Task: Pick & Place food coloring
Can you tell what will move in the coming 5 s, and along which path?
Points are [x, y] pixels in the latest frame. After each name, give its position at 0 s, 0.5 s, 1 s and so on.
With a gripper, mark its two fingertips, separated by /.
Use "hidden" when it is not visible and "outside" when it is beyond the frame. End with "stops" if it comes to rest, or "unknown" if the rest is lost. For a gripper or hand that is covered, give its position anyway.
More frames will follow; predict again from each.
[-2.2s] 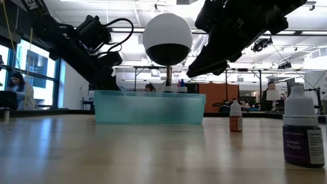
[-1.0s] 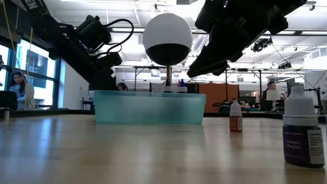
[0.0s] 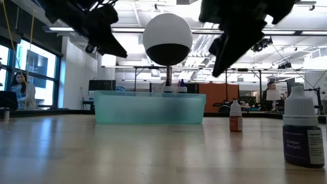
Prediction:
orange food coloring bottle: [236, 117] [238, 117] [229, 108] [176, 62] hidden hidden hidden hidden hidden hidden hidden
robot's left gripper: [126, 55]/[125, 53] [121, 61]/[120, 58] [121, 61]/[120, 58] [121, 61]/[120, 58] [121, 63]/[121, 61] [115, 68]/[116, 68] [112, 71]/[112, 71] [112, 71]/[112, 71] [112, 71]/[112, 71] [112, 71]/[113, 70] [107, 79]/[107, 79]
robot's right gripper: [218, 73]/[214, 77] [228, 117]/[223, 117] [232, 116]/[229, 117] [173, 68]/[173, 69] [140, 70]/[141, 71] [126, 90]/[127, 90] [123, 102]/[124, 101] [125, 105]/[127, 105] [123, 96]/[126, 95] [171, 34]/[171, 39] [275, 56]/[265, 61]

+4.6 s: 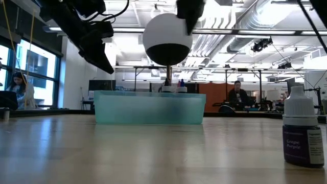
robot's left gripper: [112, 71]/[112, 71] [106, 80]/[107, 80] [107, 80]/[108, 79] [108, 79]/[108, 79] [107, 79]/[108, 79] [107, 80]/[109, 78] [108, 79]/[110, 77] [111, 76]/[113, 75] stops
robot's right gripper: [191, 29]/[190, 35] [303, 61]/[290, 65] outside outside outside outside outside outside [318, 84]/[309, 84] [308, 106]/[301, 106] [304, 110]/[294, 110]

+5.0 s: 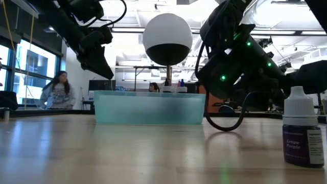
dark food coloring bottle: hidden hidden hidden hidden hidden [269, 123] [269, 123] [268, 123] [265, 123] [264, 123] [264, 117]
robot's right gripper: [304, 110]/[294, 110] [311, 107]/[299, 107] [267, 83]/[261, 82] [315, 108]/[300, 107] [304, 127]/[289, 122] [286, 121]/[272, 117] [288, 120]/[283, 118] [267, 115]/[270, 114] [271, 127]/[274, 126] [264, 129]/[263, 126] [271, 131]/[270, 129]

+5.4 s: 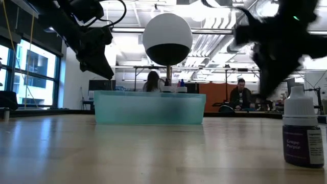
dark food coloring bottle: [261, 95] [196, 59] [173, 53] [170, 52] [168, 49] [168, 46] [167, 45] [167, 44] [166, 43] [164, 46] [165, 51]
robot's left gripper: [111, 77]/[112, 74] [111, 75]/[112, 73] [141, 37]/[139, 35] [157, 50]/[155, 49] [164, 40]/[161, 40] [162, 47]/[159, 47] [161, 51]/[157, 51] [163, 42]/[160, 42] [163, 42]/[160, 42] [162, 45]/[160, 45] [161, 52]/[159, 52]
robot's right gripper: [265, 103]/[263, 101] [184, 49]/[187, 52] [170, 56]/[173, 61] [168, 49]/[170, 55] [164, 45]/[167, 51] [165, 42]/[167, 49] [163, 40]/[165, 46] [164, 40]/[166, 47] [162, 38]/[164, 45] [161, 43]/[163, 50] [160, 40]/[164, 51]

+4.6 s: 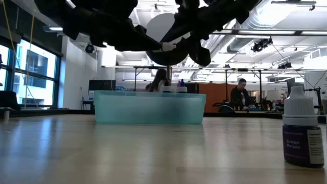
dark food coloring bottle: [164, 47] [165, 52] [167, 28] [169, 23] [169, 22] [168, 22] [169, 25] [176, 39] [182, 52] hidden hidden
robot's left gripper: [161, 47]/[158, 47] [161, 52]/[160, 52] [164, 26]/[164, 25] [164, 22]/[165, 22] [164, 22]/[165, 22] [164, 23]/[164, 22] [164, 26]/[164, 26] [161, 31]/[162, 30] [128, 19]/[128, 16] [121, 32]/[121, 29] [121, 33]/[121, 30]
robot's right gripper: [160, 44]/[163, 52] [161, 38]/[164, 49] [171, 21]/[174, 30] [168, 15]/[170, 25] [167, 15]/[169, 24] [168, 18]/[169, 23] [169, 22]/[170, 25] [177, 37]/[178, 39] [179, 68]/[180, 70] [184, 100]/[185, 100] [189, 108]/[191, 108]

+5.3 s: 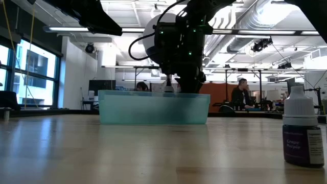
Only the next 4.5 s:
white-capped food coloring bottle: hidden hidden hidden hidden hidden hidden hidden [193, 72] [181, 78] hidden
robot's left gripper: [121, 33]/[121, 30] [121, 33]/[121, 30] [122, 32]/[122, 28] [125, 32]/[124, 27] [132, 29]/[132, 24] [132, 28]/[132, 22] [132, 28]/[132, 22] [126, 26]/[126, 23] [119, 33]/[119, 31] [119, 35]/[118, 32]
robot's right gripper: [186, 108]/[188, 107] [193, 93]/[194, 94] [235, 40]/[229, 49] outside/[308, 79] outside outside [304, 106]/[293, 107] [182, 67]/[181, 68] [191, 91]/[191, 92] [195, 100]/[195, 101]

